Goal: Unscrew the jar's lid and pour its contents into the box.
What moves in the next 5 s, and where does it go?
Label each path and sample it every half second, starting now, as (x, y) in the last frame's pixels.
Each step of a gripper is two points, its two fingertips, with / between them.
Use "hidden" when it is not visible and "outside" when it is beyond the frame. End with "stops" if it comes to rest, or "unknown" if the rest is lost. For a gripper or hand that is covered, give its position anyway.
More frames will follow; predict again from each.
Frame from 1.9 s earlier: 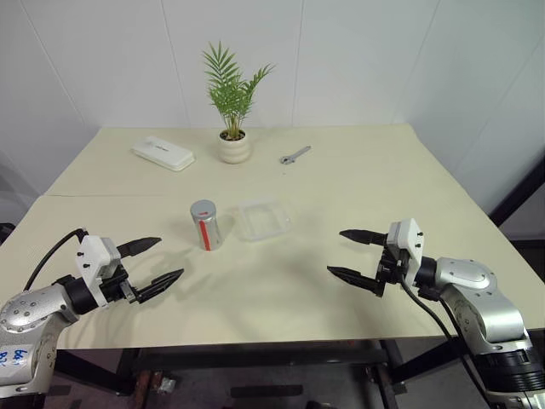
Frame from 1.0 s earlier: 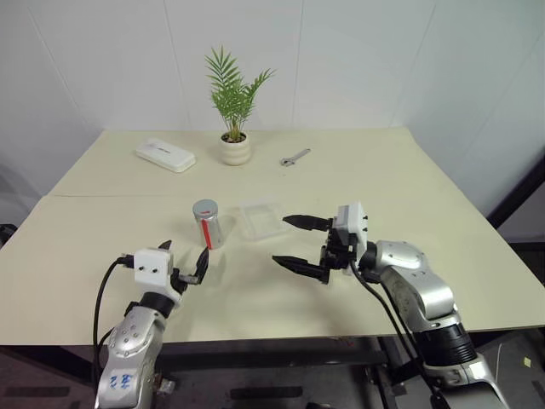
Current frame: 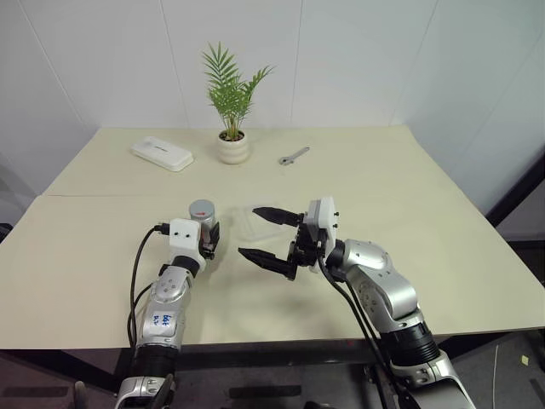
silver jar with red stripe: (207, 228) (197, 233) (213, 243) (219, 245) (227, 251) (238, 259) (234, 260) (231, 261) (229, 259) (230, 258) (232, 254)
gray lid with red arrow: (203, 210) (191, 213) (209, 222) (215, 224) (223, 229) (233, 236) (230, 236) (227, 237) (229, 234) (239, 233) (241, 228)
left gripper: (192, 219)/(218, 222) (185, 224)/(209, 231) (201, 234)/(224, 245) (207, 236)/(230, 248) (216, 240)/(239, 256) (227, 245)/(250, 266) (223, 246)/(247, 266) (219, 247)/(243, 266) (220, 246)/(241, 263) (222, 242)/(239, 262) (222, 237)/(241, 256)
right gripper: (252, 210)/(238, 249) (249, 203)/(230, 235) (223, 204)/(202, 237) (218, 207)/(198, 234) (218, 214)/(212, 243) (220, 222)/(227, 255) (212, 216)/(208, 254) (203, 209)/(189, 252) (221, 204)/(217, 247) (260, 193)/(258, 229) (256, 190)/(253, 225)

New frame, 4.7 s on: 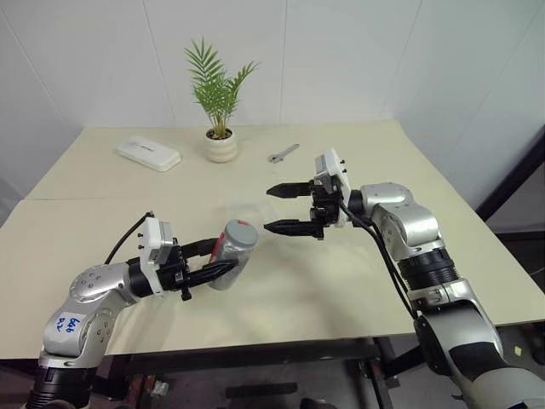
silver jar with red stripe: (231, 258) (233, 251) (235, 245) (237, 239) (236, 240) (236, 243) (236, 243) (235, 242) (234, 235) (229, 222) (210, 185)
gray lid with red arrow: (242, 233) (240, 225) (238, 216) (236, 209) (235, 210) (235, 213) (235, 210) (235, 196) (292, 213) (345, 241) (345, 244)
left gripper: (222, 241)/(239, 262) (223, 235)/(241, 253) (223, 228)/(244, 245) (223, 223)/(245, 238) (222, 224)/(244, 238) (222, 227)/(244, 241) (222, 227)/(244, 241) (221, 227)/(244, 242) (220, 223)/(243, 237) (214, 211)/(238, 224) (198, 175)/(220, 183)
right gripper: (266, 192)/(263, 226) (250, 188)/(246, 224) (233, 185)/(229, 222) (224, 183)/(219, 221) (237, 186)/(235, 222) (239, 192)/(240, 228) (227, 189)/(227, 222) (227, 182)/(227, 204) (290, 199)/(281, 216) (346, 221)/(327, 238) (327, 198)/(313, 230)

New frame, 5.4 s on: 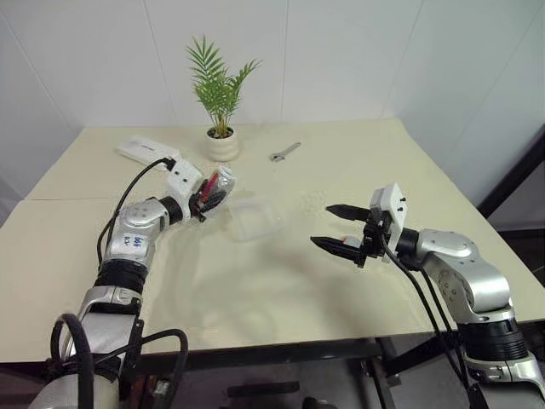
silver jar with red stripe: (214, 187) (222, 183) (232, 179) (227, 164) (150, 172) (89, 199) (88, 220) (91, 235) (89, 240) (85, 242) (77, 247)
gray lid with red arrow: (350, 245) (350, 245) (349, 245) (348, 245) (345, 243) (343, 243) (343, 243) (343, 243) (343, 243) (340, 242) (335, 240)
brown pellet: hidden hidden (246, 222) (243, 226) (241, 227) (241, 227) (241, 227) (241, 227) (241, 227) (238, 228) (231, 228)
brown pellet: hidden hidden (248, 233) (245, 235) (244, 235) (243, 234) (243, 234) (243, 234) (242, 234) (239, 235) (233, 236)
left gripper: (209, 179)/(227, 192) (218, 175)/(233, 187) (229, 172)/(245, 183) (225, 158)/(238, 158) (139, 166)/(156, 162) (73, 194)/(95, 190) (70, 218)/(98, 212) (73, 233)/(110, 228) (82, 252)/(121, 255) (130, 247)/(159, 277) (163, 237)/(179, 276)
right gripper: (325, 208)/(310, 238) (323, 209)/(306, 236) (319, 210)/(300, 235) (317, 212)/(299, 237) (315, 211)/(299, 240) (307, 207)/(293, 239) (300, 204)/(286, 237) (298, 203)/(285, 236) (299, 205)/(286, 239) (315, 219)/(308, 256) (343, 234)/(341, 273)

